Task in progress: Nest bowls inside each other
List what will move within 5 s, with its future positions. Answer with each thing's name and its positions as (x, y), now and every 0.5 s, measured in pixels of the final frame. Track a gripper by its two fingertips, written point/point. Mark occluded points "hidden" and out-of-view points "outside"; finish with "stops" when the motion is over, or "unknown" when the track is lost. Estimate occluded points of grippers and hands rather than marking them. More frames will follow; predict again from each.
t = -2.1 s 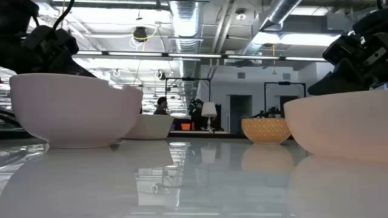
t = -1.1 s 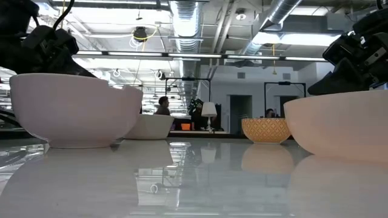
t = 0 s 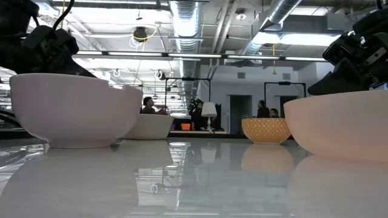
peach bowl: (360, 125) (360, 125) (360, 125) (360, 125) (360, 125) (360, 125) (360, 125) (337, 116) (224, 70) (110, 23) (83, 49)
robot's left gripper: (97, 86)/(95, 80) (97, 85)/(95, 78) (99, 74)/(100, 62) (103, 53)/(104, 44) (94, 55)/(97, 51) (94, 75)/(97, 70) (90, 86)/(96, 79) (75, 93)/(81, 88) (69, 96)/(76, 93) stops
robot's right gripper: (308, 94)/(307, 95) (309, 94)/(307, 95) (309, 94)/(307, 95) (294, 67)/(293, 69) (286, 42)/(286, 44) (324, 84)/(326, 89) (336, 120)/(337, 125) (331, 125)/(331, 126) (241, 48)/(241, 49) (139, 54)/(140, 55) (120, 79)/(120, 80)

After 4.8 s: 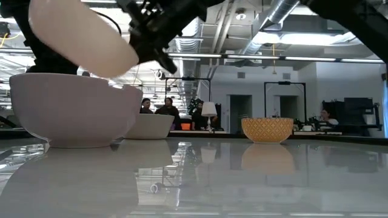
peach bowl: (83, 35) (84, 71) (79, 100) (80, 102) (80, 103) (80, 103) (80, 103) (80, 103) (80, 103) (77, 96) (75, 94)
beige bowl: (144, 127) (144, 127) (144, 127) (144, 127) (144, 127) (144, 127) (145, 127) (146, 127) (140, 112) (139, 94) (144, 55)
robot's right gripper: (119, 67)/(120, 68) (124, 96)/(125, 97) (117, 94)/(125, 99) (128, 69)/(141, 81) (148, 84)/(157, 89) (166, 101)/(177, 105) (163, 110)/(175, 114) (164, 123)/(175, 126) (160, 107)/(161, 108) (157, 84)/(158, 84) (166, 65)/(166, 66)

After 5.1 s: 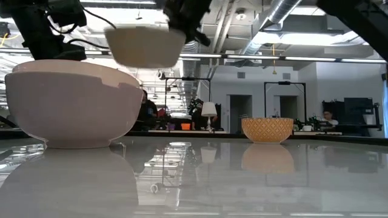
beige bowl: (145, 47) (127, 19) (112, 27) (111, 30) (109, 33) (86, 34) (74, 43) (75, 74) (75, 94) (76, 99) (76, 98)
robot's left gripper: (66, 97)/(74, 95) (65, 103)/(74, 100) (71, 101)/(78, 98) (71, 101)/(78, 98) (71, 101)/(78, 98) (77, 99)/(84, 95) (84, 95)/(91, 91) stops
robot's right gripper: (165, 54)/(166, 54) (150, 41)/(150, 42) (146, 56)/(147, 57) (143, 57)/(144, 58) (141, 56)/(142, 57) (113, 36)/(115, 37) (114, 60)/(116, 61) (114, 80)/(115, 80) (113, 79)/(121, 84) (113, 60)/(126, 76) (117, 67)/(126, 83)

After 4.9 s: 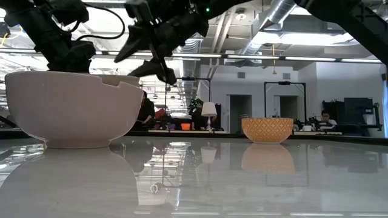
orange patterned bowl: (267, 130) (267, 130) (267, 130) (267, 130) (267, 130) (255, 130) (208, 79) (129, 40) (89, 45) (86, 67) hidden
robot's left gripper: (85, 95)/(92, 91) (85, 95)/(92, 91) (85, 95)/(92, 91) (84, 95)/(93, 91) (84, 96)/(92, 91) (82, 97)/(90, 92) (83, 96)/(90, 92) (92, 91)/(97, 85) (99, 76)/(102, 72) (94, 78)/(97, 75) (93, 79)/(97, 76)
robot's right gripper: (116, 61)/(126, 78) (123, 71)/(132, 86) (207, 72)/(213, 78) (254, 101)/(262, 103) (269, 127)/(278, 128) (266, 137)/(268, 137) (216, 92)/(218, 93) (130, 43)/(131, 45) (107, 71)/(109, 73) (114, 84)/(116, 86) (104, 77)/(117, 86)

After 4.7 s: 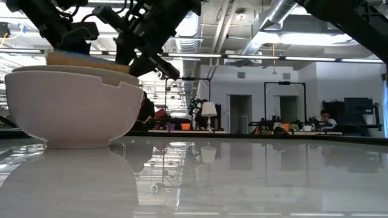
robot's left gripper: (93, 79)/(97, 75) (92, 79)/(96, 76) (92, 80)/(96, 76) (92, 79)/(96, 75) (82, 26)/(67, 2) outside outside outside outside (80, 28)/(80, 28) (77, 71)/(77, 71)
robot's right gripper: (110, 82)/(116, 86) (104, 77)/(119, 87) (99, 72)/(115, 84) (101, 54)/(114, 68) outside/(159, 8) outside/(197, 4) outside outside outside/(189, 1) outside/(189, 10) outside/(187, 9)

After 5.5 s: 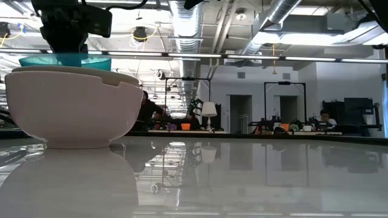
translucent teal bowl: (65, 76) (67, 85) stops
robot's left gripper: (77, 76)/(77, 76) (79, 78)/(77, 74) (114, 32)/(110, 24) outside (97, 11)/outside (100, 29)/(95, 14) (100, 54)/(96, 45) (103, 68)/(103, 64) (104, 64)/(103, 62) (103, 73)/(102, 71) (102, 73)/(102, 71)
robot's right gripper: outside/(187, 9) outside/(187, 10) outside outside outside (308, 12)/(299, 29) (308, 66)/(305, 70) (308, 75)/(305, 75) stops

